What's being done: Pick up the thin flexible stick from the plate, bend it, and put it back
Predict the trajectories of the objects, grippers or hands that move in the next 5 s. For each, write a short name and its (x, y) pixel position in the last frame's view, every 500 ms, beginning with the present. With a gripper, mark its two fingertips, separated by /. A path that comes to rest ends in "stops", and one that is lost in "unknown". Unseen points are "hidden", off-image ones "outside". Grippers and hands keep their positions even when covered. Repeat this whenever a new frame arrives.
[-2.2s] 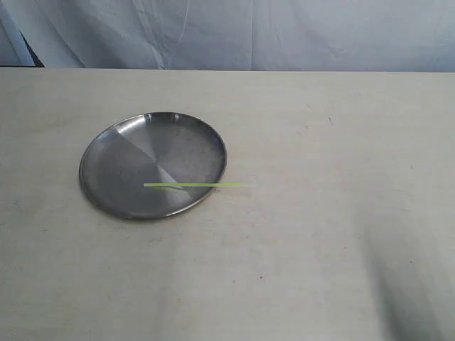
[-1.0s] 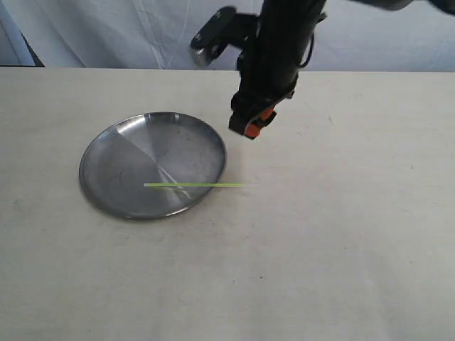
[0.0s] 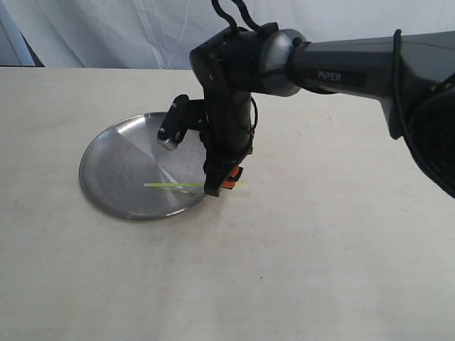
thin green glow stick: (199, 185) (202, 183) (199, 187) (194, 192) (198, 186) (176, 146) (158, 157) (209, 203) (259, 215) (245, 200) (210, 195)
robot's left gripper: outside outside outside outside outside outside outside outside outside (37, 95)/(37, 95) (116, 131)/(112, 119)
robot's right gripper: (226, 189)/(234, 163) (235, 194)/(240, 181) (232, 203)/(238, 192) (207, 192)/(228, 158) (214, 214)/(229, 189) (211, 190)/(212, 189) (168, 170)/(170, 168) (239, 253)/(241, 252) (263, 289)/(264, 286) (253, 266)/(255, 264) (212, 252)/(214, 250)

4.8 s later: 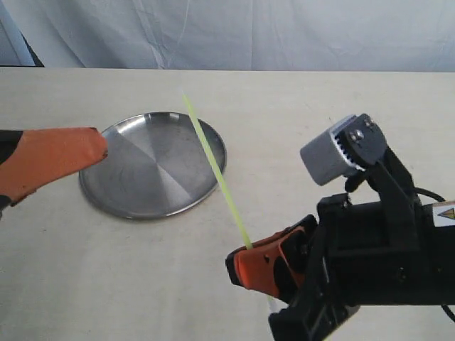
thin green glow stick: (229, 200) (181, 188) (133, 175) (113, 195) (101, 215) (124, 176) (148, 140) (167, 115) (161, 121) (151, 129) (157, 129)
robot's left gripper: (112, 143)/(110, 142) (120, 131)/(117, 114) (115, 123)/(117, 107) (108, 91)/(107, 87) (117, 114)/(117, 115) (147, 64)/(146, 64) (160, 70)/(162, 72) (152, 33)/(149, 25) (164, 108)/(170, 93) (175, 100)/(176, 97) (187, 108)/(188, 108)
robot's right gripper: (228, 268)/(230, 266) (165, 241)/(167, 239) (128, 257)/(131, 255) (111, 272)/(113, 270) (75, 317)/(78, 314) (132, 241)/(134, 239) (129, 244)/(132, 242) (157, 191)/(160, 189) (156, 202)/(158, 199) (144, 214)/(147, 212) (132, 222)/(135, 220)

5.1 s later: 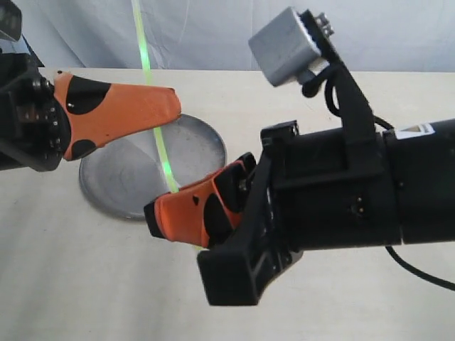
thin green glow stick: (158, 129) (158, 128) (161, 128) (165, 132) (179, 143) (193, 155) (193, 162) (198, 162) (187, 170) (170, 174) (145, 131)
robot's left gripper: (187, 107)/(188, 107) (188, 104)/(189, 103) (188, 97)/(188, 96) (189, 100)/(190, 100) (182, 69)/(182, 68) (184, 83)/(185, 83) (183, 98)/(184, 99) (183, 99)/(184, 99) (181, 71)/(185, 73) (155, 37)/(154, 39) (24, 44)/(23, 44)
robot's right gripper: (139, 215)/(142, 213) (138, 210)/(171, 188) (166, 185)/(168, 184) (155, 221)/(157, 219) (152, 256)/(154, 254) (174, 220)/(176, 218) (176, 248)/(178, 246) (185, 210)/(187, 208) (209, 227)/(210, 225) (195, 219)/(196, 218) (150, 153)/(151, 153)

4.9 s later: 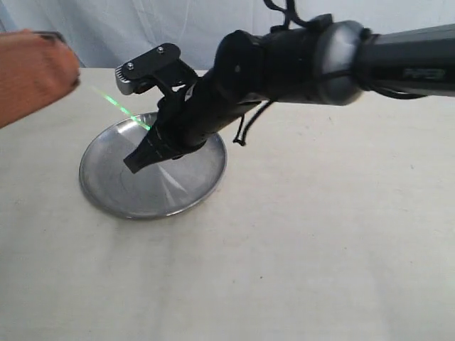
thin green glow stick: (144, 124) (153, 159) (151, 166) stops
robot's left gripper: (75, 53)/(75, 53) outside outside outside outside outside outside outside outside (7, 200)/(8, 200) (6, 204)/(6, 205)
robot's right gripper: (153, 151)/(153, 150) (161, 168)/(173, 157) (169, 113)/(169, 112) (236, 115)/(237, 114) (286, 139)/(287, 139) (406, 98)/(407, 98) outside stops

